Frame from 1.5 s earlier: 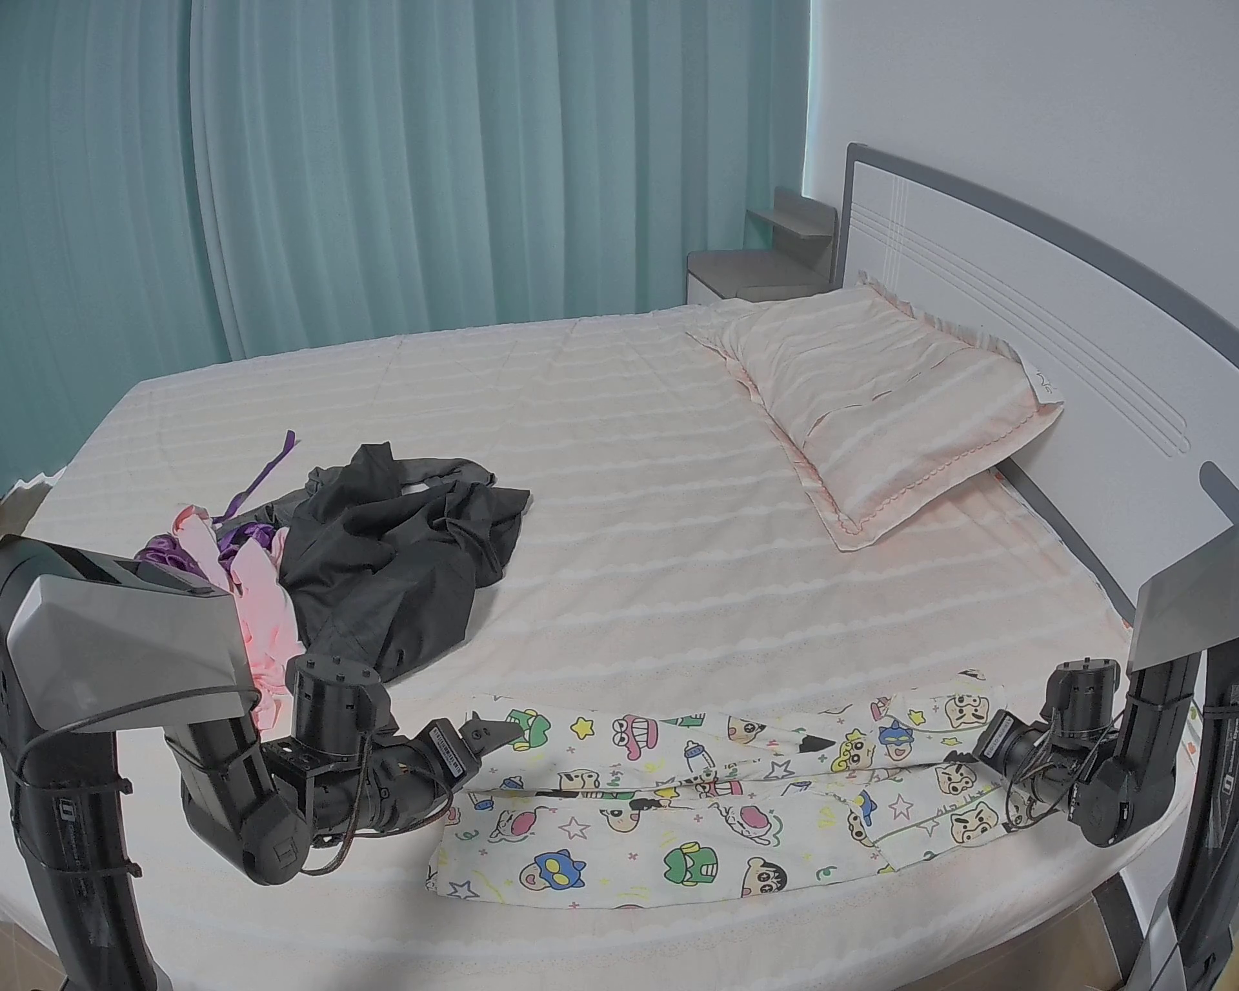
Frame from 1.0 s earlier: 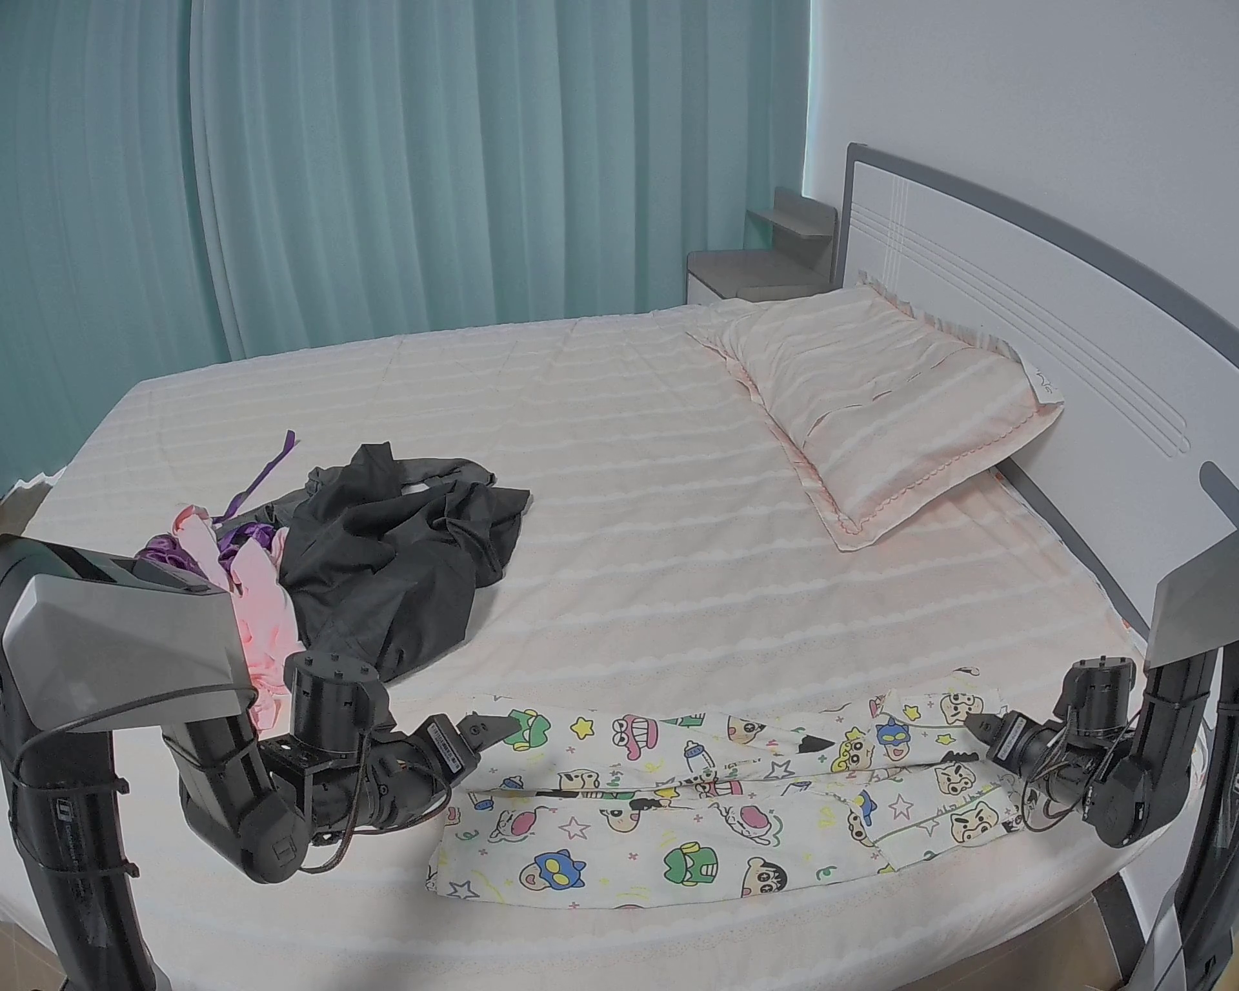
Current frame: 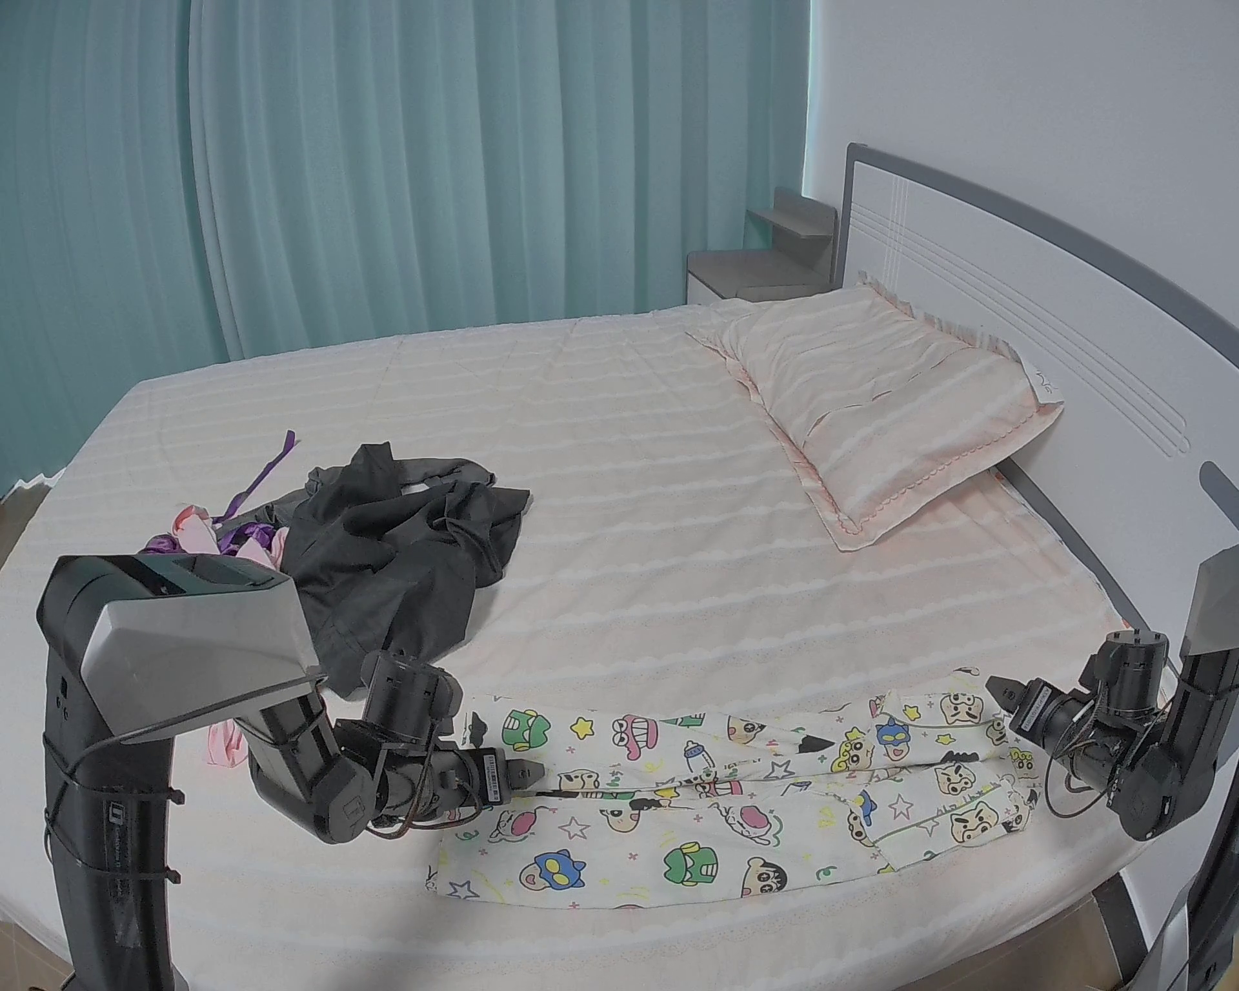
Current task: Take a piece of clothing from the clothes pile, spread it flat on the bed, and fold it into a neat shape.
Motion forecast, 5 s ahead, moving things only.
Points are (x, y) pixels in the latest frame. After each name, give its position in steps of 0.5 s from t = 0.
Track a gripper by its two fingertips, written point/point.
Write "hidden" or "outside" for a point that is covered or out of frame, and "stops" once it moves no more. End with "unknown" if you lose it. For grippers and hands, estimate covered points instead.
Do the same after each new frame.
white cartoon-print garment: (730, 795) (730, 796) (730, 797) (730, 797) (705, 790) (631, 784) (528, 780) (489, 773) (561, 777) (618, 782) (634, 784)
robot's left gripper: (454, 774)/(536, 768) (451, 783)/(536, 785) (459, 795)/(539, 802) (495, 795)/(500, 796) (445, 768)/(450, 768) (382, 743)/(387, 741) (230, 697)/(234, 695) (218, 639)/(222, 637) (459, 610)/(465, 606) (648, 647)/(656, 644) (731, 627)/(738, 624)

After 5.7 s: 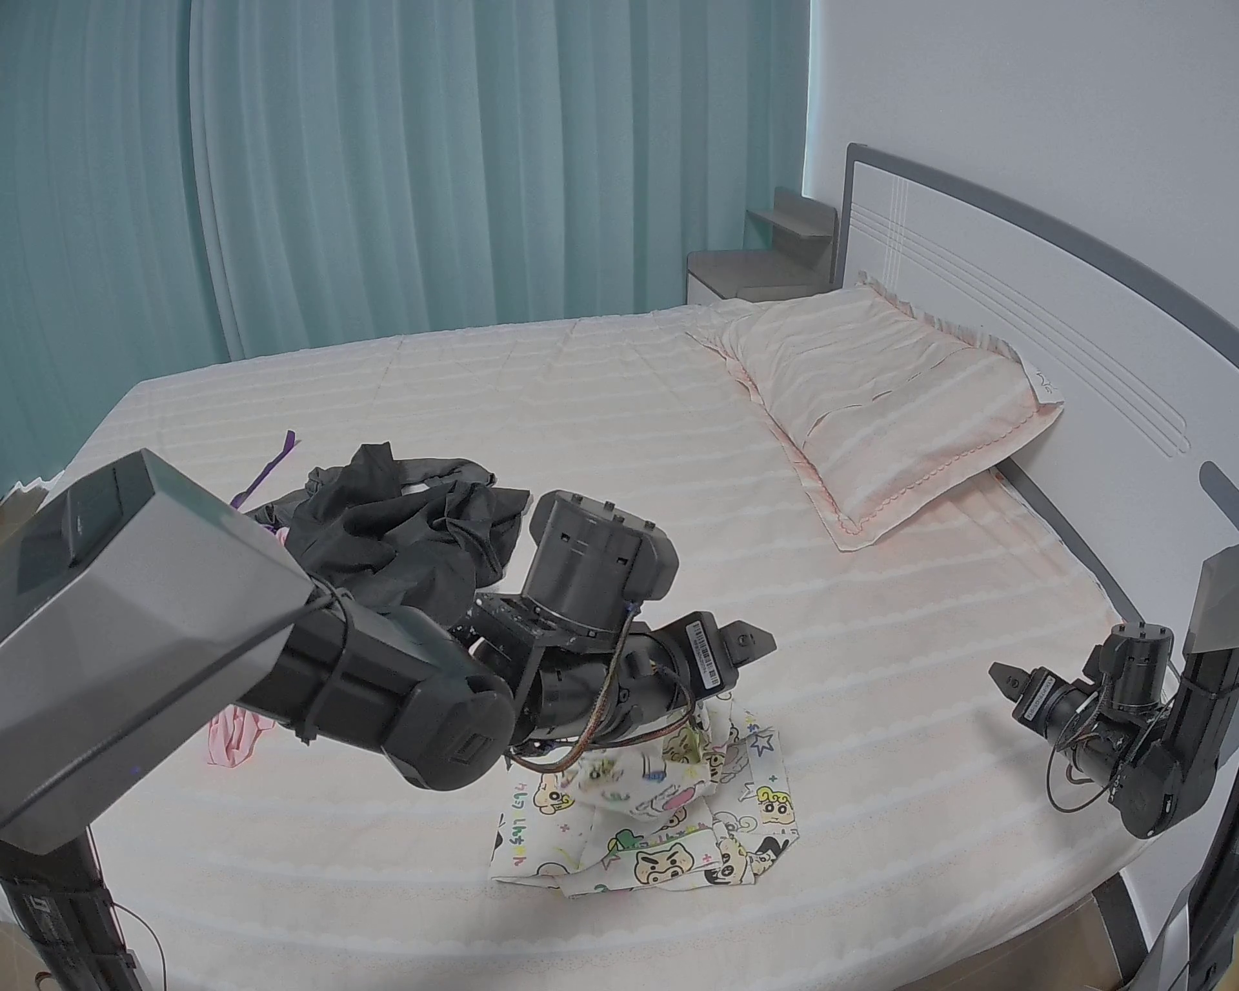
white cartoon-print garment: (645, 790) (645, 792) (644, 787) (641, 767) (635, 759) (698, 759) (723, 766) stops
robot's left gripper: (664, 688)/(766, 644) (711, 643)/(792, 564) (584, 740)/(661, 668) (462, 772)/(521, 695) (446, 744)/(488, 661) (424, 765)/(459, 683) (431, 776)/(466, 695) (435, 781)/(471, 701) stops
robot's right gripper: (996, 669)/(1051, 704) (994, 671)/(1050, 707) (981, 676)/(1038, 710) (961, 677)/(1021, 709) (951, 682)/(1013, 713) (944, 663)/(1008, 693) (871, 663)/(952, 679) (719, 680)/(818, 670) (708, 751)/(802, 720) (794, 747)/(883, 720) (823, 743)/(910, 738)

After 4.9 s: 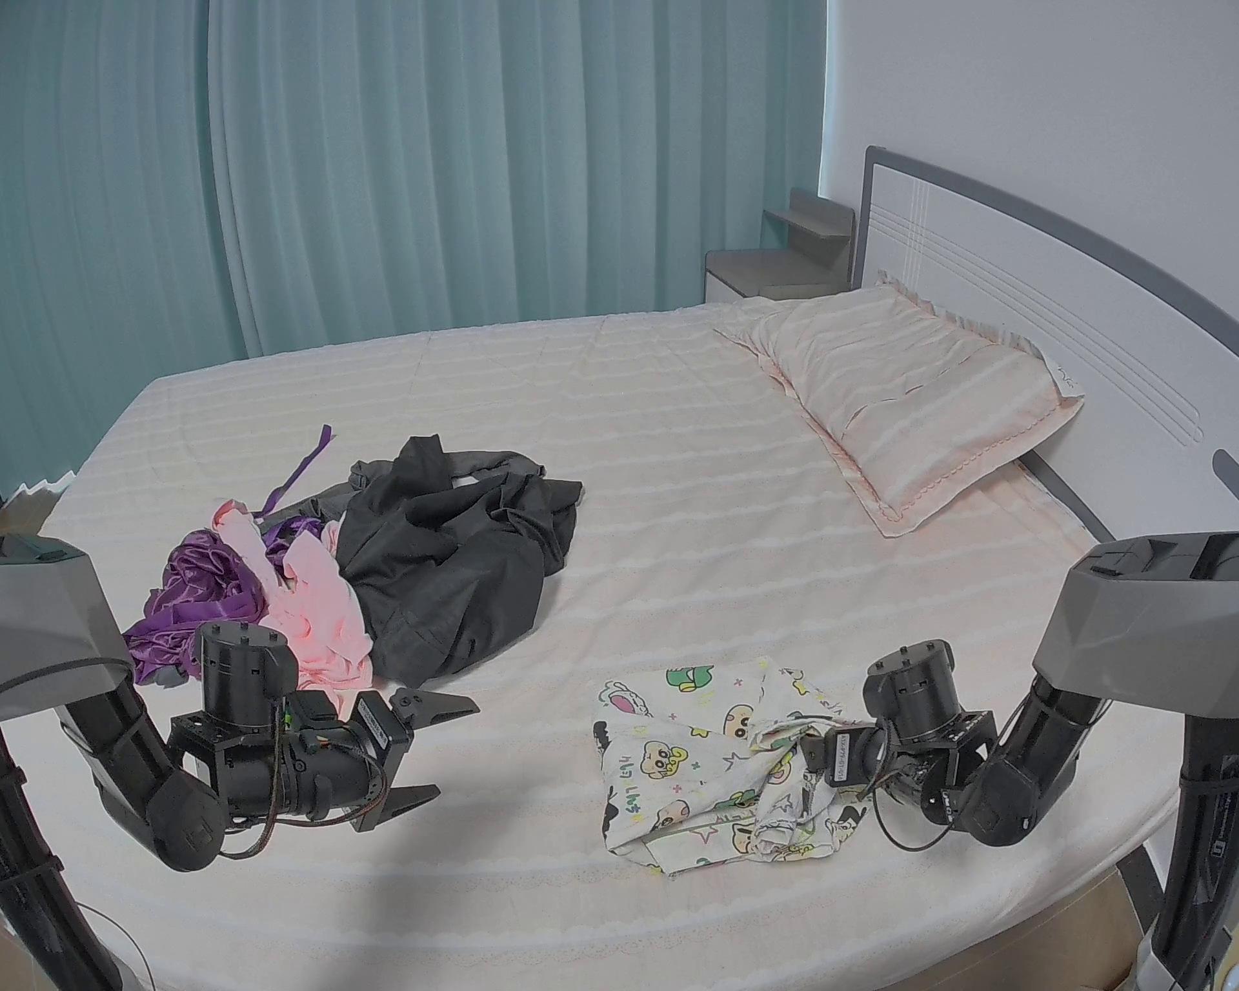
robot's right gripper: (811, 733)/(899, 726) (847, 734)/(924, 751) (880, 721)/(946, 749) (836, 718)/(909, 733) (789, 736)/(876, 705) (812, 726)/(893, 687) (873, 656)/(950, 637) (890, 644)/(959, 661) (804, 704)/(878, 723) (750, 749)/(824, 787) (801, 804)/(883, 807)

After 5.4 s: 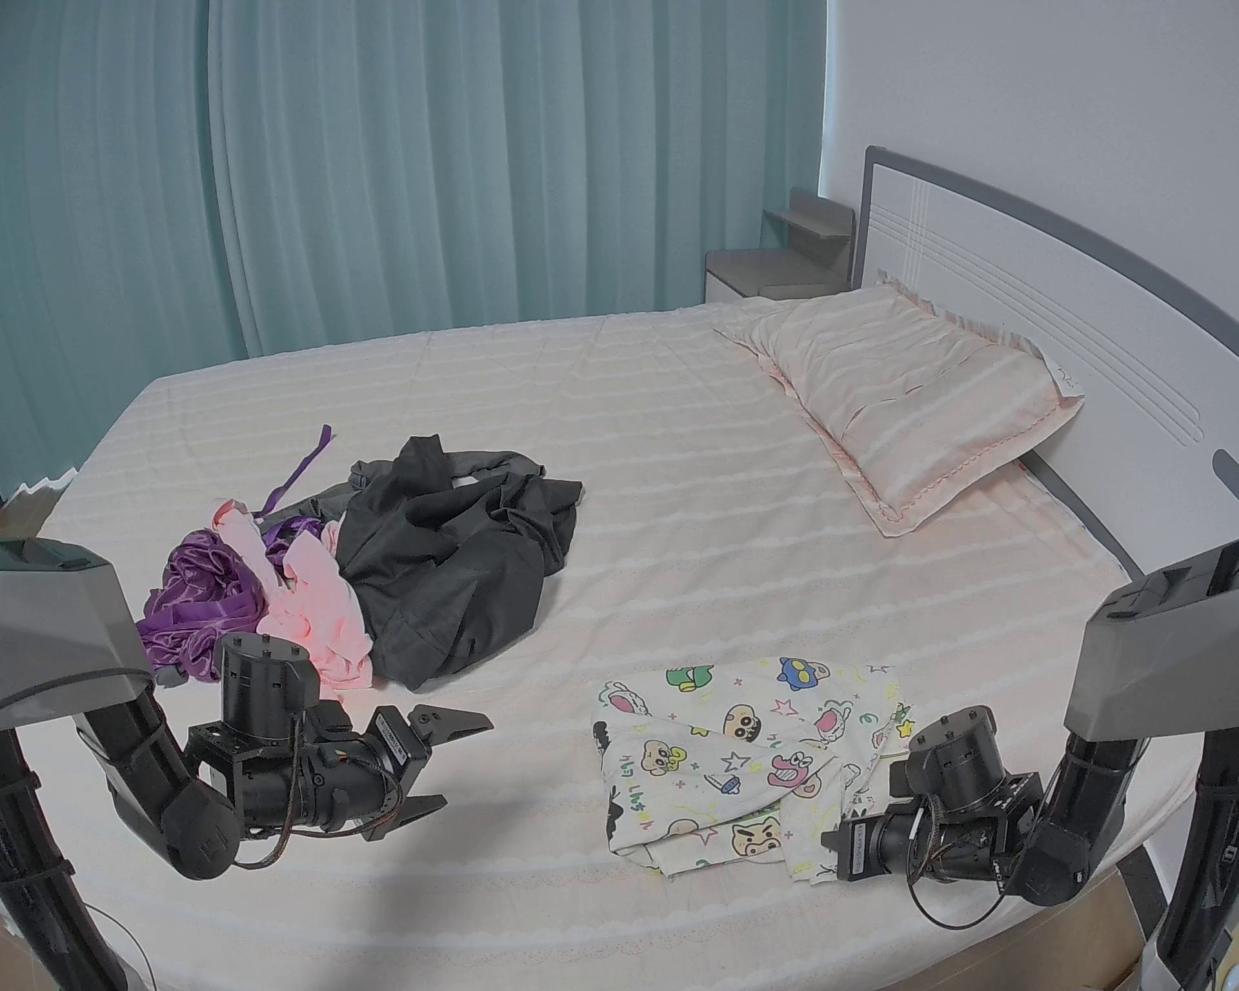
white cartoon-print garment: (749, 763) (751, 761) (750, 757) (755, 758) (760, 761) (761, 761) (761, 761) (748, 761) (690, 765) (670, 776) (670, 776)
robot's left gripper: (444, 796)/(488, 724) (444, 796)/(488, 724) (444, 796)/(488, 724) (444, 796)/(488, 724) (444, 796)/(488, 724) (446, 798)/(491, 727) (471, 808)/(525, 740) (491, 805)/(545, 736) (499, 812)/(557, 744) (520, 766)/(588, 706) (513, 745)/(609, 731)
robot's right gripper: (825, 833)/(844, 831) (855, 797)/(859, 796) (893, 693)/(897, 691) (919, 760)/(923, 758) (898, 837)/(956, 794) (874, 773)/(949, 773) (864, 735)/(924, 769) (870, 722)/(930, 757) stops

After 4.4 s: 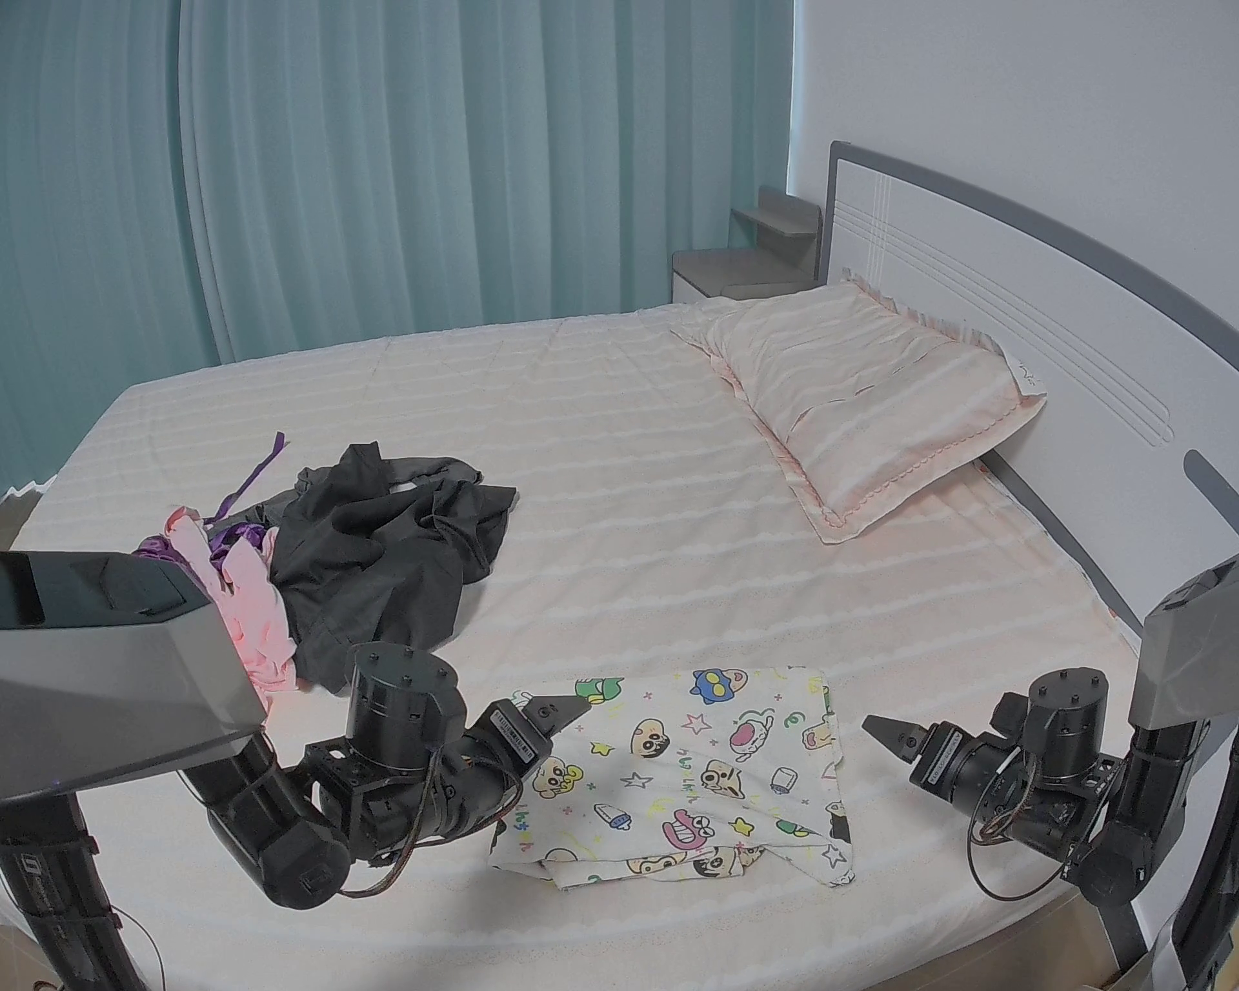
white cartoon-print garment: (670, 776) (670, 776) (670, 776) (670, 776) (661, 779) (647, 785) (643, 786) (643, 786) (643, 786) (643, 786) (631, 794)
robot's left gripper: (520, 772)/(582, 705) (513, 765)/(606, 742) (509, 754)/(605, 748) (486, 772)/(581, 767) (502, 777)/(545, 774) (483, 788)/(490, 787) (425, 808)/(505, 793) (457, 826)/(538, 791) (449, 831)/(535, 821) (471, 837)/(517, 836) (466, 857)/(471, 857)

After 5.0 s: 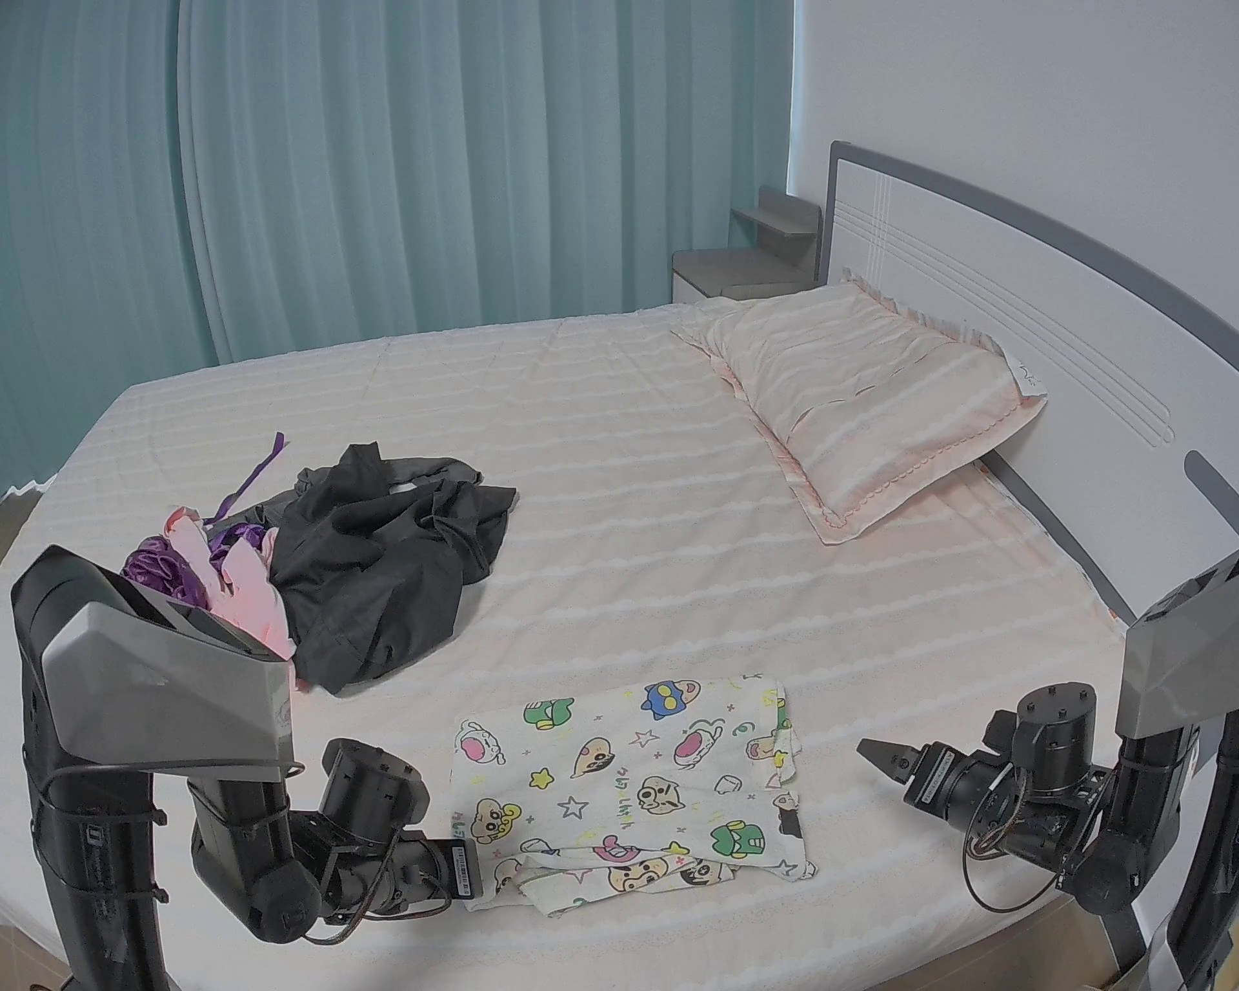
robot's left gripper: (466, 857)/(471, 857) (428, 859)/(503, 853) (442, 841)/(509, 801) (440, 833)/(505, 789) (440, 832)/(505, 788) (440, 830)/(505, 787) (441, 831)/(506, 787) (441, 832)/(506, 789) (440, 832)/(505, 789) (440, 831)/(505, 789) (448, 804)/(519, 764)
robot's right gripper: (864, 744)/(927, 776) (849, 712)/(914, 738) (771, 660)/(838, 678) (720, 684)/(787, 695) (762, 671)/(765, 671) (771, 646)/(785, 650) (787, 674)/(849, 693) (749, 796)/(818, 805) (788, 839)/(791, 839) (809, 855)/(824, 852) (780, 799)/(852, 798)

